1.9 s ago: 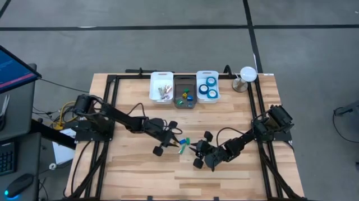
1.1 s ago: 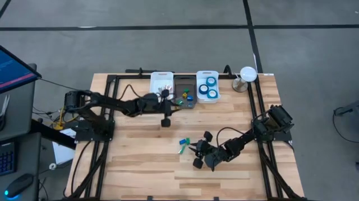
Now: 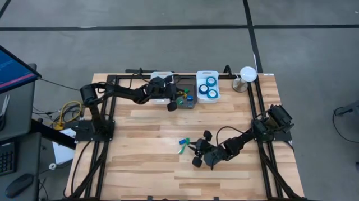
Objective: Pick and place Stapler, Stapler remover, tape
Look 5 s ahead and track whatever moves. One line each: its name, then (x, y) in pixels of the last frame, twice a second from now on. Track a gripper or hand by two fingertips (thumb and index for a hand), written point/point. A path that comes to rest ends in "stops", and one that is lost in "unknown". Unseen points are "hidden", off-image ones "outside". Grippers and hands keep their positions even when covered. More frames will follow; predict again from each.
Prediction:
robot's left gripper: (185, 92)/(185, 94) (185, 91)/(185, 93) (185, 90)/(186, 93) (185, 90)/(186, 93) (185, 89)/(186, 95) (187, 90)/(188, 97) (171, 129)/(168, 135) (159, 149)/(156, 156) (157, 154)/(154, 161) (156, 156)/(153, 162) (163, 138)/(161, 145)
robot's right gripper: (188, 146)/(189, 144) (188, 146)/(189, 144) (188, 146)/(189, 144) (188, 146)/(189, 143) (188, 146)/(189, 143) (188, 146)/(189, 143) (188, 148)/(190, 146) (181, 147)/(183, 144) (171, 146)/(174, 140) (175, 144)/(179, 139) (177, 146)/(181, 141)

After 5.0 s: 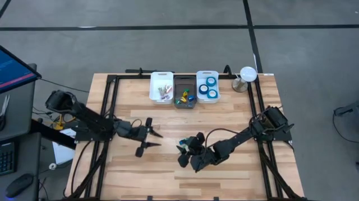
green mini stapler: (188, 141) hidden hidden hidden hidden hidden hidden hidden hidden hidden (178, 95)
robot's right gripper: (177, 146)/(181, 141) (176, 140)/(181, 136) (180, 137)/(184, 134) (185, 141)/(192, 137) (185, 144)/(193, 139) (186, 142)/(190, 140) (184, 127)/(186, 125) (181, 93)/(183, 91) (184, 88)/(186, 86) (186, 92)/(191, 87) (187, 120)/(191, 117)

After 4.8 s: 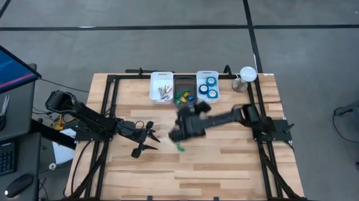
robot's left gripper: (160, 143)/(157, 149) (163, 138)/(161, 144) (174, 131)/(171, 137) (176, 137)/(173, 142) (176, 137)/(173, 142) (176, 138)/(173, 143) (177, 134)/(174, 138) (179, 136)/(175, 141) (183, 137)/(179, 141) (179, 135)/(175, 139) (179, 134)/(175, 138)
robot's right gripper: (189, 103)/(195, 99) (188, 142)/(190, 139) (192, 156)/(192, 155) (197, 161)/(197, 161) (198, 158)/(198, 158) (207, 142)/(207, 141) stops

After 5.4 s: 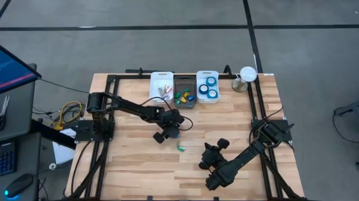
blue mini stapler: (177, 135) hidden hidden hidden (179, 120) (181, 106) (185, 93) (191, 87) (190, 76) (181, 75) (180, 82)
robot's left gripper: (178, 134)/(174, 138) (177, 137)/(175, 139) (177, 137)/(175, 139) (179, 133)/(177, 135) (181, 121)/(180, 123) (182, 105)/(181, 108) (186, 93)/(186, 96) (194, 86)/(194, 89) (189, 76)/(190, 78) (187, 72)/(188, 73) (181, 83)/(181, 85)
robot's right gripper: (205, 143)/(205, 143) (205, 143)/(205, 143) (204, 143)/(205, 143) (203, 142)/(204, 142) (203, 142)/(204, 142) (203, 142)/(203, 141) (201, 140)/(201, 140) stops

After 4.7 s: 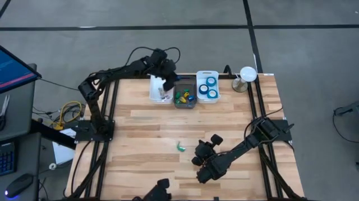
blue mini stapler: (176, 78) (183, 85) (185, 83) (184, 83) (183, 83) (183, 84) hidden hidden hidden (187, 86) (187, 86)
human hand: outside (163, 200)/(165, 198) (165, 200)/(168, 193) (166, 199)/(167, 191) (166, 198)/(166, 190) (168, 197)/(167, 190) (170, 198)/(169, 191) (172, 199)/(169, 193) (170, 200)/(169, 193) (168, 200)/(168, 192) outside
robot's left gripper: (180, 78)/(180, 80) (185, 86)/(185, 88) (186, 83)/(186, 85) (185, 84)/(185, 86) (185, 83)/(185, 85) (184, 83)/(185, 86) (186, 85)/(186, 88) (185, 84)/(185, 86) (186, 83)/(186, 86) (184, 78)/(185, 85) (168, 98)/(168, 104)

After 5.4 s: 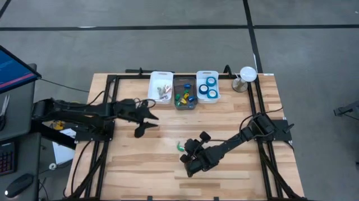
green staple remover: (180, 147) hidden hidden hidden hidden hidden (191, 159) hidden hidden hidden hidden
robot's left gripper: (159, 119)/(158, 124) (155, 126)/(155, 131) stops
robot's right gripper: (188, 140)/(188, 140) (181, 140)/(182, 140) (180, 142)/(179, 142) (180, 143)/(179, 142) (178, 144)/(176, 140) (182, 142)/(180, 138) (198, 150)/(197, 146) (194, 159)/(194, 155) stops

